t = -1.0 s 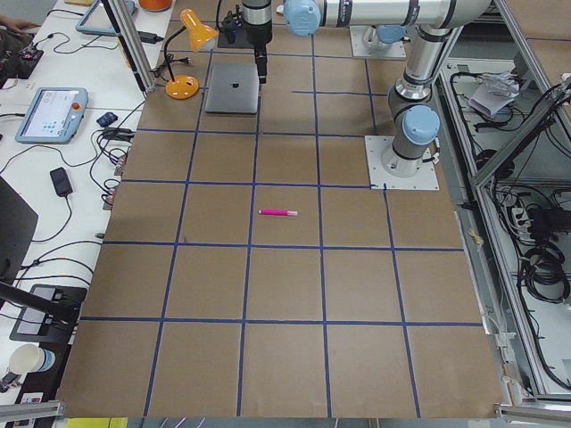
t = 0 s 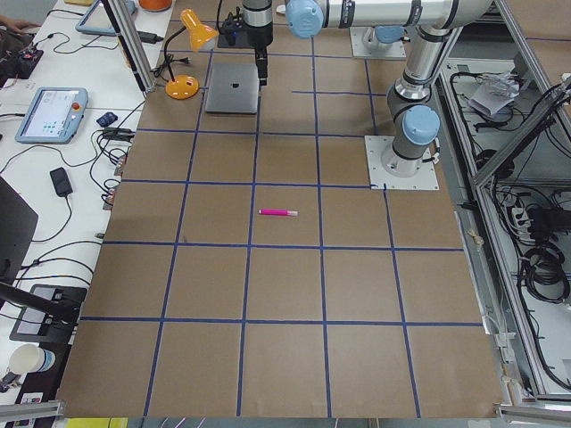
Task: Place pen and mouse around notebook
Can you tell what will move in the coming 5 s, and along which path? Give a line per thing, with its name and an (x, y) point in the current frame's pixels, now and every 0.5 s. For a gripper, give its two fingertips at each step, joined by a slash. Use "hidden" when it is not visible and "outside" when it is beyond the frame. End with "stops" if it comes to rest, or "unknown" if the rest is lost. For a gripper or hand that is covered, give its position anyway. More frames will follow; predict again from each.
pink pen: (278, 212) (278, 212) (278, 212) (278, 212) (278, 212) (278, 213) (278, 215) (279, 210) (279, 197) (281, 172) (284, 136)
right gripper: (263, 85)/(263, 78) (271, 144)/(271, 136) (273, 180)/(273, 170) (276, 213)/(276, 202) (275, 226)/(275, 215) (275, 226)/(275, 216) (275, 222)/(275, 215) (275, 215)/(275, 209) (276, 201)/(276, 196) (279, 176)/(279, 171) (285, 140)/(283, 136)

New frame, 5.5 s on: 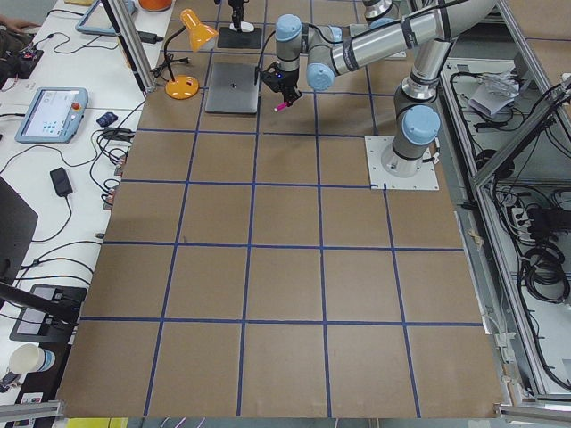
pink pen: (287, 103) (285, 99) (283, 96) stops
right gripper: (290, 105)/(286, 103) (288, 101)/(283, 100) (285, 98)/(280, 97) (283, 94)/(277, 94) (282, 93)/(275, 91) (281, 91)/(272, 88) (279, 89)/(271, 84) (275, 85)/(270, 80) (271, 82)/(270, 75) (273, 76)/(271, 70) (274, 71)/(273, 65)
left gripper: (239, 31)/(239, 25) (242, 24)/(242, 18) (245, 18)/(244, 11) (248, 11)/(247, 5) outside outside outside outside outside outside outside

